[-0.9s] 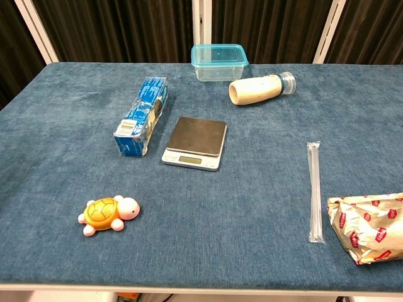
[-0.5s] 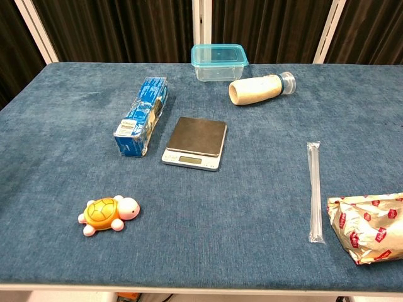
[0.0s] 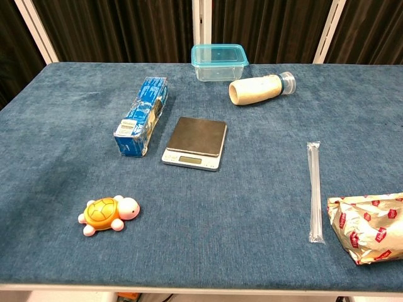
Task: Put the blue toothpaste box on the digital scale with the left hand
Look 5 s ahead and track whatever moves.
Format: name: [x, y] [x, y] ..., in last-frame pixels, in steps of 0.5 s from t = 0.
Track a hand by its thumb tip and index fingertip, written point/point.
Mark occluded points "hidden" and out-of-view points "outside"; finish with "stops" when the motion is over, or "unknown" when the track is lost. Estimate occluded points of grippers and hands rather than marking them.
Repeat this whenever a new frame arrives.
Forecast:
left robot hand: outside [105, 173]/[125, 169] [128, 171]/[132, 176] [137, 170]/[139, 174] [143, 174]/[145, 179] [142, 176]/[144, 181] [144, 177]/[145, 182] [144, 175]/[146, 180] [141, 167]/[143, 172] [125, 131]/[130, 135] [119, 126]/[128, 70]

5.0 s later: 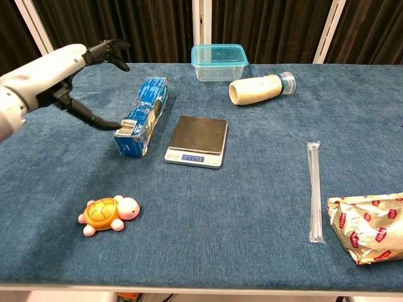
blue toothpaste box: [142, 116] [142, 116] [138, 116] [134, 115] [141, 114] [177, 96] [200, 113] [208, 125] stops
left robot hand: [119, 126]/[128, 70] [152, 123]/[146, 77] [149, 129]/[138, 85] [140, 134]/[127, 98] [143, 128]/[132, 99] [170, 114]/[158, 82] [190, 130]/[183, 97] [195, 141]/[197, 107] [176, 131]/[193, 83] [161, 123]/[188, 64] outside

